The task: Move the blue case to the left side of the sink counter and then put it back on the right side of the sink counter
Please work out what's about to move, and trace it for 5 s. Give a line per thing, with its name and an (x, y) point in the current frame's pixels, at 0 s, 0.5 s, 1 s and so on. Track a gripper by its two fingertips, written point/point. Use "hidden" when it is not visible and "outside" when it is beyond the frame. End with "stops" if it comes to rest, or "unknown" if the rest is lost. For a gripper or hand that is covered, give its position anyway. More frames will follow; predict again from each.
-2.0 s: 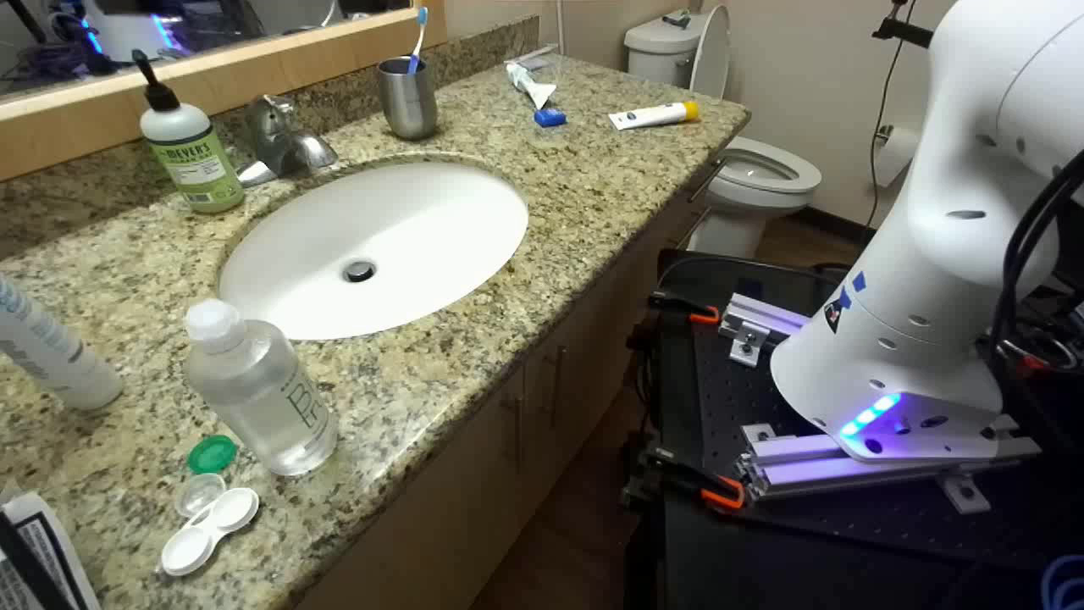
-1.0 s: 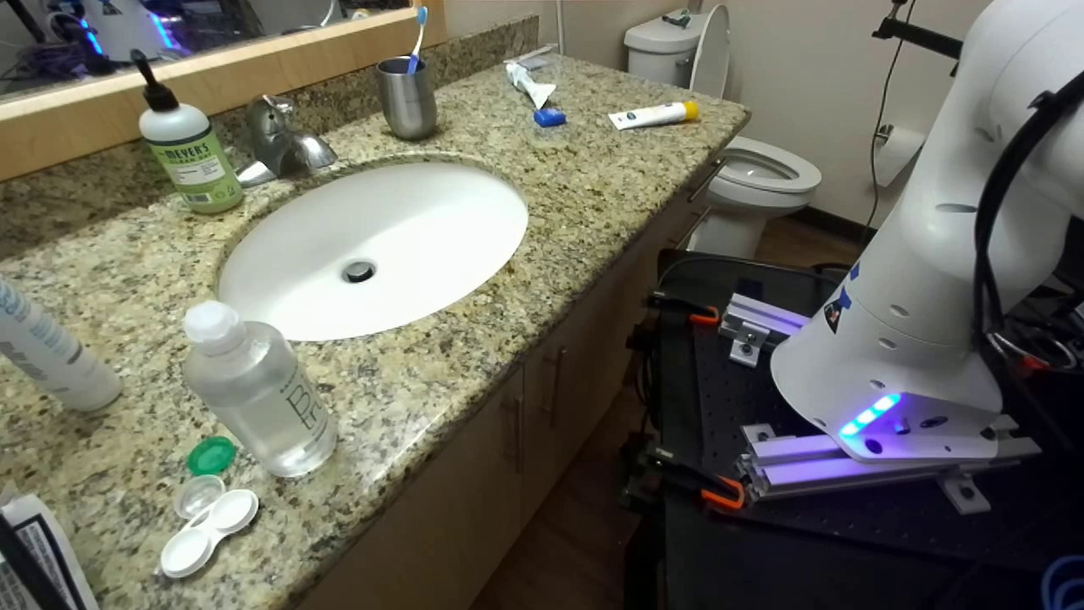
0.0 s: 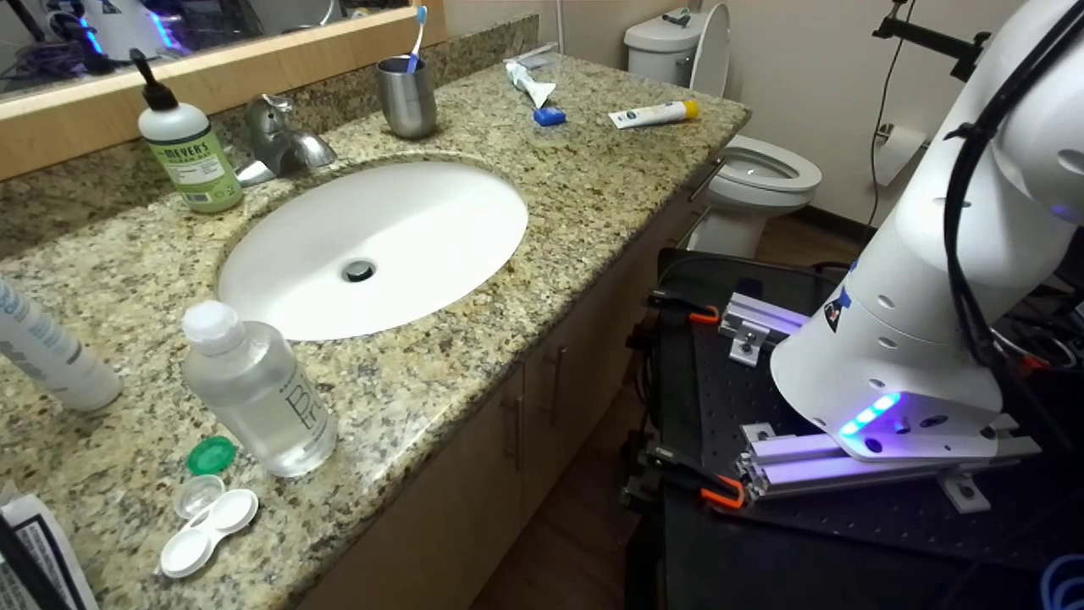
gripper: outside outside (587, 50)/(538, 45) (580, 58)/(533, 49) (574, 100)/(533, 89) (572, 106)/(531, 95) (556, 123)/(519, 110) (546, 125)/(511, 111) (559, 124)/(524, 113) stops

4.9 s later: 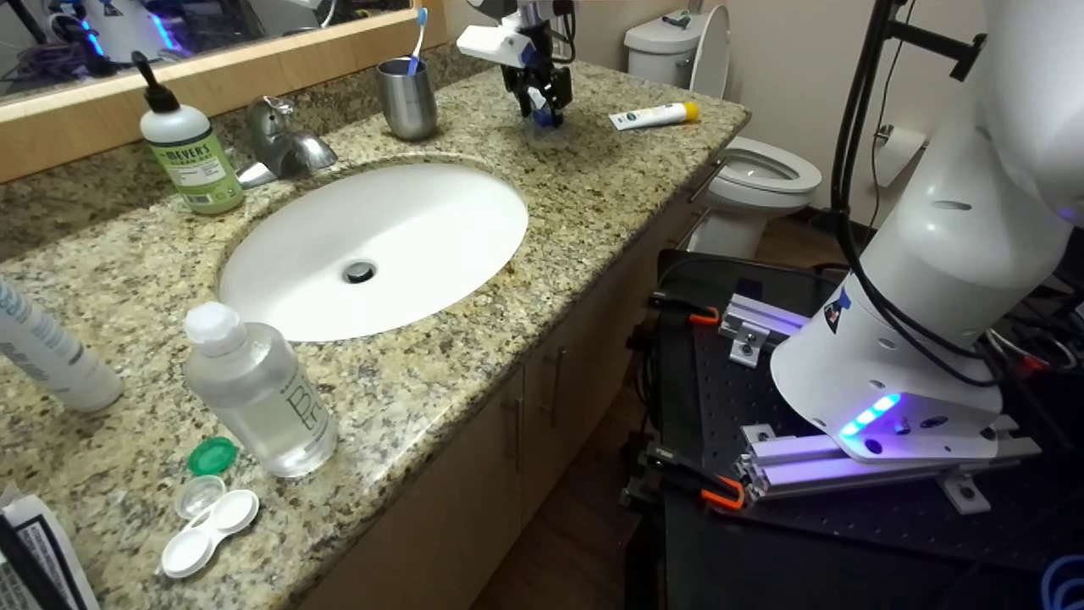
small blue case: (547, 117) (544, 116) (515, 95) (518, 56) (526, 64) (512, 72) (415, 121) (315, 143) (232, 157) (152, 177) (135, 189)
gripper: (558, 123)/(528, 114) (548, 121)/(531, 115) (520, 108)/(500, 102) (526, 60)/(498, 58) (551, 66)/(517, 70) (528, 80)/(489, 89) (457, 130)/(412, 143) (326, 157)/(267, 168) (313, 166)/(255, 176) (194, 205)/(128, 209) (164, 193)/(103, 190)

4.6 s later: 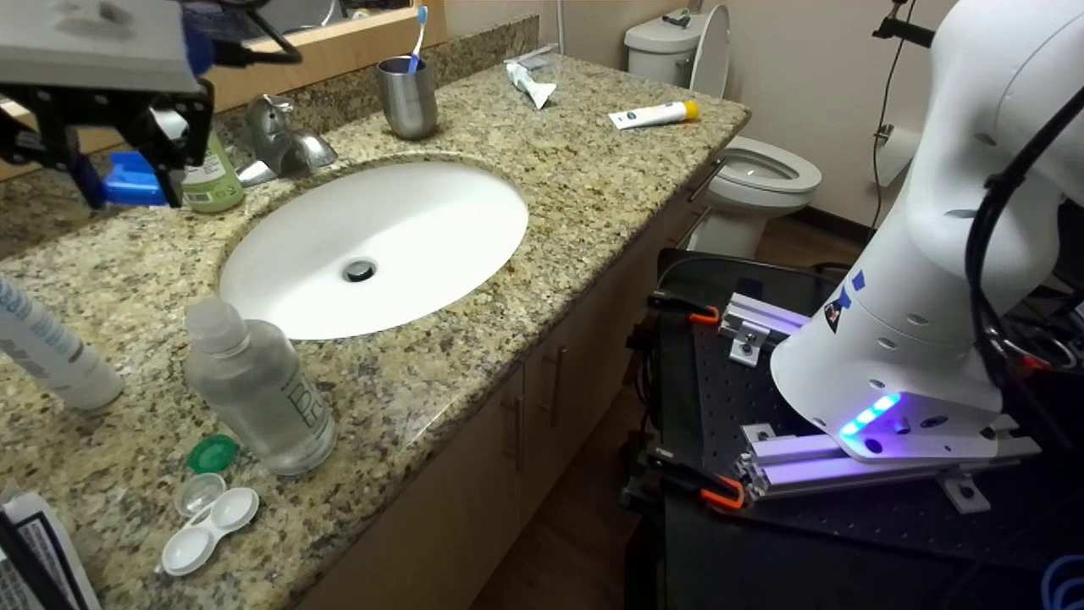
small blue case: (135, 181) (135, 191) (134, 202) (157, 236) (150, 246) (141, 251) (141, 260) (143, 276) (146, 290) stops
gripper: (175, 201)/(108, 203) (163, 193)/(102, 191) (156, 217)/(99, 215) (173, 257)/(126, 254) (158, 259)/(112, 253) (163, 266)/(118, 261) (154, 276)/(107, 273) (171, 261)/(88, 254) (174, 231)/(74, 223) (185, 242)/(88, 236) (206, 291)/(122, 286)

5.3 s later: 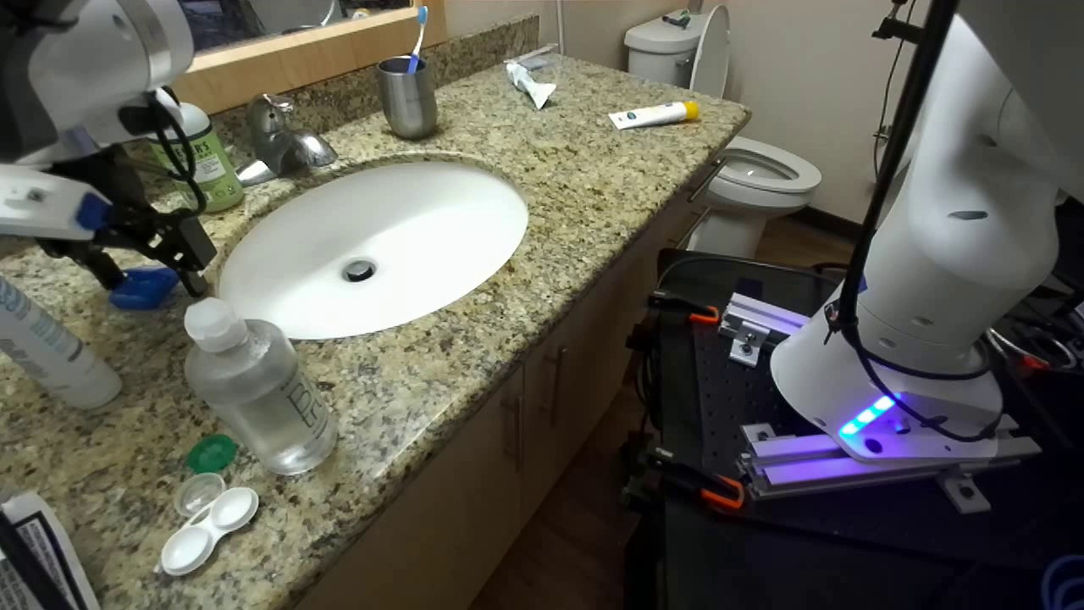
small blue case: (146, 290) (145, 288) (134, 256) (205, 109) (247, 20) hidden (493, 5) (500, 33) (512, 79) (528, 114) (554, 124)
gripper: (201, 292)/(122, 286) (179, 290)/(140, 286) (170, 258)/(130, 252) (177, 91)/(132, 78) (352, 10)/outside outside outside (526, 76)/(514, 66) (520, 114)/(511, 103) (536, 120)/(528, 112) (562, 129)/(554, 120)

